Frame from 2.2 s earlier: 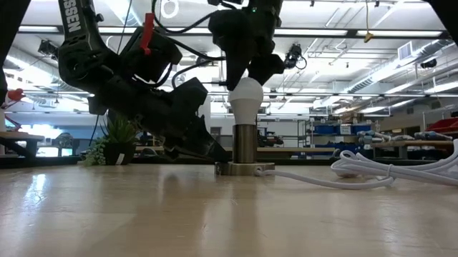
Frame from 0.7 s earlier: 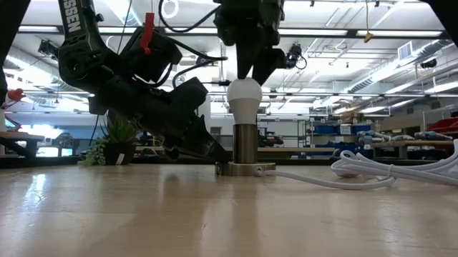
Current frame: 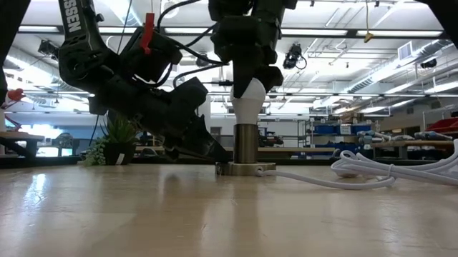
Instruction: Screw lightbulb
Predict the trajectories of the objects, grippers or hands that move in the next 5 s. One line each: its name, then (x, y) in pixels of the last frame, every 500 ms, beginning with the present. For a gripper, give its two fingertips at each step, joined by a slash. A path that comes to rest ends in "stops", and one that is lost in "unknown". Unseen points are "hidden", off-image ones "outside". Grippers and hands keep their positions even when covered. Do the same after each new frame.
white bundled power cord: (386, 170) (394, 171) stops
robot's right gripper: (238, 98)/(251, 110) (252, 99)/(239, 105) (241, 70)/(236, 80) (232, 88)/(252, 101) (240, 100)/(251, 109) (253, 103)/(236, 104) (246, 89)/(236, 92) (233, 73)/(251, 85) (229, 101)/(251, 109) (248, 109)/(245, 113) (267, 99)/(251, 102)

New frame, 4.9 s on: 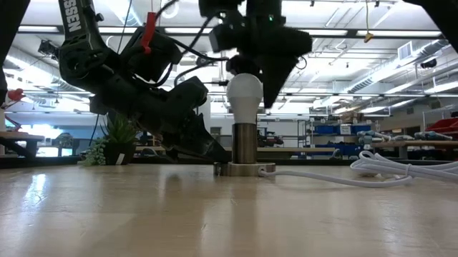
robot's right gripper: (268, 107)/(250, 109) (279, 71)/(270, 79) (283, 71)/(277, 80) (290, 82)/(286, 95) (276, 92)/(277, 102) (283, 126)/(282, 126) (270, 118)/(272, 120) (267, 98)/(271, 105) (252, 69)/(262, 91) (242, 60)/(252, 74) (237, 89)/(245, 96)

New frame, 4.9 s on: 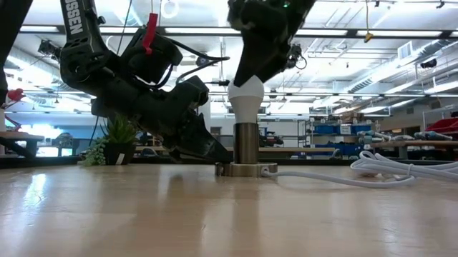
white lightbulb: (245, 101) (247, 100) (246, 100) (247, 100) (248, 100) (249, 99) (248, 90) (248, 95) (247, 92) (244, 101) (244, 101)
robot's left gripper: (227, 165)/(227, 165) (227, 165)/(227, 165) (227, 166)/(227, 166) (227, 165)/(227, 165) (227, 165)/(227, 165) (227, 165)/(227, 165) (227, 165)/(227, 165) (231, 159)/(231, 159) (243, 143)/(243, 143) (232, 163)/(232, 163) (232, 164)/(232, 164)
robot's right gripper: (237, 85)/(245, 93) (249, 98)/(241, 98) (246, 79)/(234, 79) (232, 70)/(249, 87) (239, 99)/(250, 108) (254, 103)/(237, 103) (246, 85)/(238, 90) (246, 92)/(239, 97) (244, 90)/(237, 96) (236, 91)/(239, 99) (229, 81)/(243, 96)

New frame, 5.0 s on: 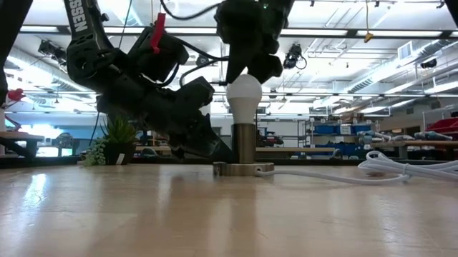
robot's right gripper: (229, 81)/(243, 96) (236, 88)/(244, 100) (253, 93)/(237, 96) (239, 61)/(241, 73) (231, 71)/(249, 88) (231, 87)/(246, 101) (250, 90)/(240, 93) (244, 66)/(232, 71) (233, 73)/(248, 88) (230, 80)/(241, 92) (233, 65)/(235, 75)

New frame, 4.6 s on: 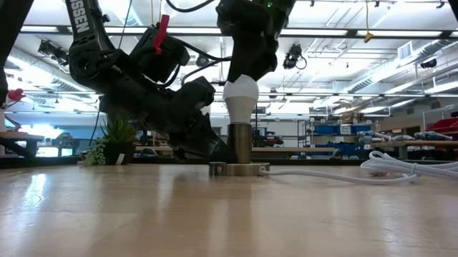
robot's right gripper: (230, 80)/(240, 92) (239, 61)/(239, 73) (256, 71)/(261, 75) (262, 104)/(263, 103) (263, 117)/(263, 117) (267, 104)/(268, 104) (269, 100)/(275, 107) (250, 114)/(261, 121) (239, 115)/(251, 118) (233, 110)/(244, 113) (234, 113)/(243, 113)

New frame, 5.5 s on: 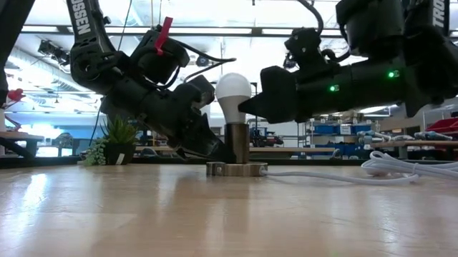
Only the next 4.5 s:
white lightbulb: (234, 100) (239, 100) (239, 100) (239, 100) (240, 100) (240, 100) (240, 99) (241, 99) stops
robot's right gripper: (239, 107)/(249, 107) (260, 72)/(271, 75) (242, 43)/(248, 52) (230, 30)/(234, 35) (238, 38)/(244, 50) (229, 78)/(241, 89) (233, 97)/(239, 101) (242, 89)/(232, 90) (227, 67)/(240, 82) (228, 93)/(247, 105)

